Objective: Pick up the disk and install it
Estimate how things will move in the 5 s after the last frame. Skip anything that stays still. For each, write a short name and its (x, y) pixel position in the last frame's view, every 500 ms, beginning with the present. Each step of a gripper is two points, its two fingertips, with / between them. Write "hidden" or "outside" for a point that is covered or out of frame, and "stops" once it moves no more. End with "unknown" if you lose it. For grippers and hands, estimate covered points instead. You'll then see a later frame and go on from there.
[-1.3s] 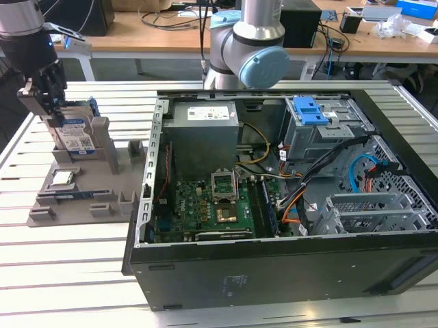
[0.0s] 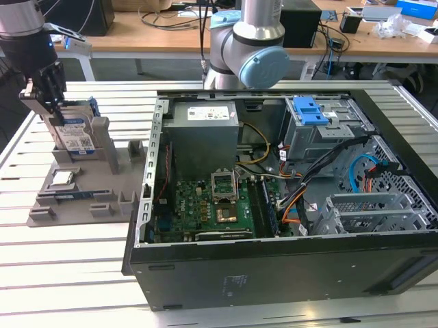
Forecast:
hard disk in blue caddy: (76, 131) (75, 129) (74, 128) (74, 126) (73, 125) (71, 121) (69, 116) (67, 111) (65, 106) (63, 102) (62, 99)
black two-finger gripper: (58, 126)/(60, 118) (57, 124)/(59, 117) (56, 123)/(58, 115) (55, 122)/(57, 114) (54, 120)/(56, 113) (52, 116)/(55, 109) (50, 111)/(52, 103) (47, 105)/(50, 98) (45, 99)/(47, 92) (42, 94)/(45, 87) (41, 91)/(43, 84)

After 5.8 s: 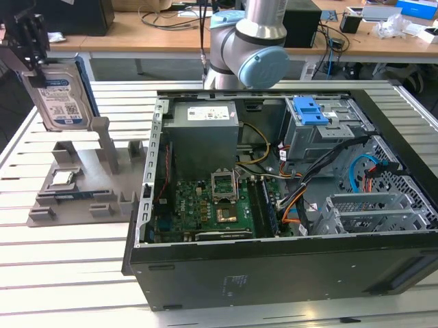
hard disk in blue caddy: (60, 95) (59, 93) (58, 91) (57, 89) (56, 86) (55, 83) (53, 79) (51, 74) (49, 69) (48, 66) (47, 63)
black two-finger gripper: (38, 87)/(41, 80) (37, 85)/(40, 77) (36, 83)/(39, 75) (35, 80)/(37, 73) (33, 77)/(36, 70) (31, 74)/(35, 67) (29, 70)/(33, 62) (26, 64)/(30, 57) (24, 58)/(27, 51) (22, 55)/(26, 48) (21, 53)/(25, 46)

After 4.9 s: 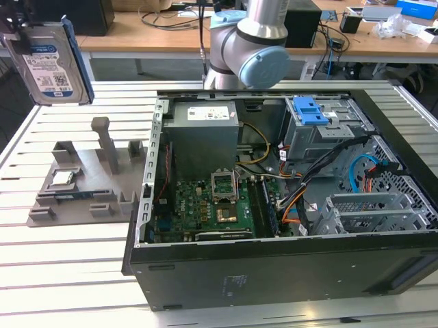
hard disk in blue caddy: (47, 64) (45, 57) (42, 49) (38, 40) (34, 30) (32, 24) (35, 24) (45, 24) (56, 24) (70, 24) (81, 23)
black two-finger gripper: (22, 54)/(25, 47) (19, 47)/(22, 40) (15, 39)/(19, 32) (10, 27)/(14, 21) (6, 16)/(10, 11) (3, 10)/(7, 4) (5, 8)/(9, 3) (15, 7)/(20, 2) (28, 7)/(32, 2) (43, 7)/(47, 2) (54, 7)/(58, 2)

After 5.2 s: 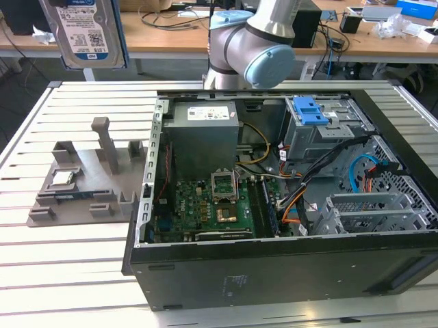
hard disk in blue caddy: (85, 23) (100, 23) (114, 23) (125, 23) (136, 23) (147, 23) (157, 23) (168, 23) (179, 23) (192, 23) (203, 23)
black two-finger gripper: (59, 7)/(62, 2) (76, 7)/(79, 2) (91, 7)/(94, 2) (103, 7)/(106, 2) (116, 7)/(118, 2) (128, 7)/(130, 2) (139, 7)/(140, 2) (150, 7)/(152, 2) (163, 7)/(164, 2) (176, 7)/(177, 2) (188, 7)/(188, 2)

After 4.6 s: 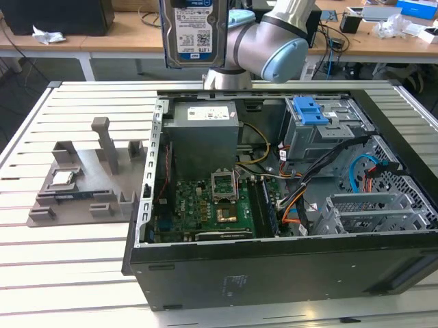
hard disk in blue caddy: (194, 23) (205, 23) (215, 23) (226, 23) (235, 23) (244, 24) (253, 24) (258, 26) (260, 28) stops
black two-finger gripper: (179, 7)/(179, 2) (190, 7)/(191, 2) (201, 8)/(202, 2) (213, 8)/(213, 2) (222, 8)/(222, 2) (232, 8)/(231, 3) (241, 9)/(241, 3) (247, 11)/(246, 5) (249, 12)/(248, 6) stops

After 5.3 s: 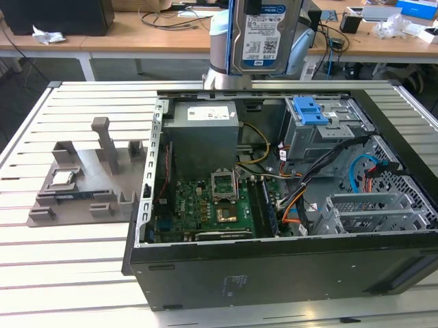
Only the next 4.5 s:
hard disk in blue caddy: (264, 30) (266, 31) (267, 32) (268, 32) (270, 33) (271, 33) (273, 33) (275, 33) stops
black two-finger gripper: (253, 14)/(253, 8) (255, 15)/(254, 9) (256, 16)/(256, 10) (257, 16)/(257, 10) (259, 17)/(258, 11) (260, 17)/(260, 11) (262, 17)/(261, 11) (264, 18)/(263, 12) stops

